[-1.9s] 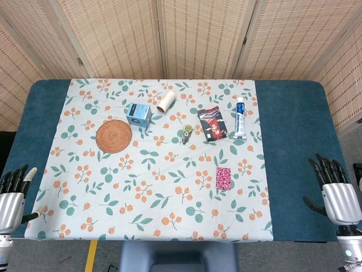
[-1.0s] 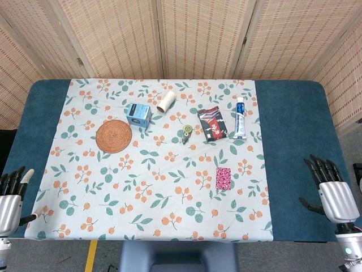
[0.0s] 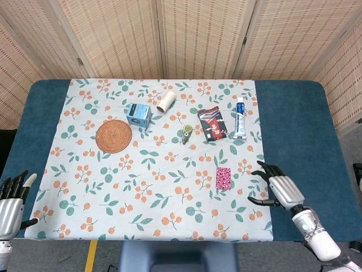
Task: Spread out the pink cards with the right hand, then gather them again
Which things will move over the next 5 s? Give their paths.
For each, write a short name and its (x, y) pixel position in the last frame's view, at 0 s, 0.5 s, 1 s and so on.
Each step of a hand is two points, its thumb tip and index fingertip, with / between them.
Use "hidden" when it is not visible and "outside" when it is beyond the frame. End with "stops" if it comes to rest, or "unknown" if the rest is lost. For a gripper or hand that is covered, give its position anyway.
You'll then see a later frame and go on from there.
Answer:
pink patterned card: (223, 178) (223, 178) (223, 178) (223, 180) (223, 187) (224, 201) (225, 209) stops
pink patterned card: hidden hidden hidden hidden (223, 182) (224, 191) (224, 196) (224, 196) (228, 198) (235, 197) (238, 196)
left robot hand: (46, 213)/(36, 175) (46, 213)/(37, 175) (46, 213)/(37, 176) (45, 212)/(37, 177) (47, 213)/(38, 178) (48, 213)/(41, 179) (48, 214)/(41, 181) (46, 216)/(39, 182) (47, 216)/(40, 182) stops
right robot hand: (248, 198)/(251, 173) (231, 197)/(235, 176) (221, 193)/(227, 173) (218, 191)/(223, 172) (217, 200)/(222, 178) (221, 211)/(224, 188) (220, 216)/(223, 193) (215, 212)/(218, 190) (220, 213)/(223, 191) (233, 216)/(237, 193) (236, 223)/(239, 200)

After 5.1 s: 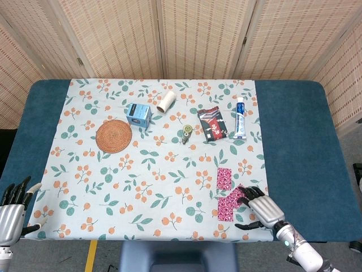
pink patterned card: (238, 196) (243, 193) (243, 193) (244, 194) (248, 193) stops
right robot hand: (235, 225)/(237, 202) (245, 217)/(249, 196) (237, 212)/(240, 190) (233, 216)/(236, 194) (237, 219)/(240, 196) (249, 216)/(252, 188) (257, 212)/(258, 179) (250, 207)/(249, 176) (235, 198)/(235, 169) (222, 190)/(225, 166) (222, 191)/(225, 166)

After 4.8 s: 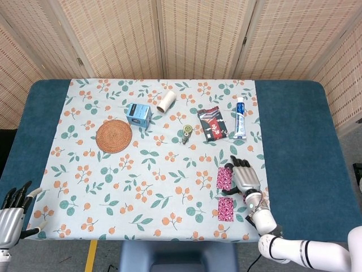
pink patterned card: (224, 178) (224, 178) (224, 178) (224, 184) (225, 198) (226, 209) stops
right robot hand: (222, 191)/(225, 166) (221, 191)/(225, 166) (221, 190)/(225, 166) (223, 195)/(225, 172) (225, 209)/(225, 186) (226, 221)/(223, 196) (226, 221)/(224, 195) (226, 222)/(223, 194) (236, 216)/(234, 187) (249, 209)/(248, 181) (249, 206)/(250, 179)

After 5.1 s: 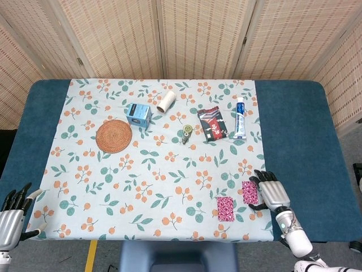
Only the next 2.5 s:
pink patterned card: (250, 193) (250, 193) (248, 196) (237, 204) (231, 207) (227, 210)
right robot hand: (249, 205)/(249, 179) (249, 205)/(251, 181) (247, 208)/(247, 183) (237, 217)/(236, 190) (232, 221)/(230, 192) (228, 223)/(226, 194)

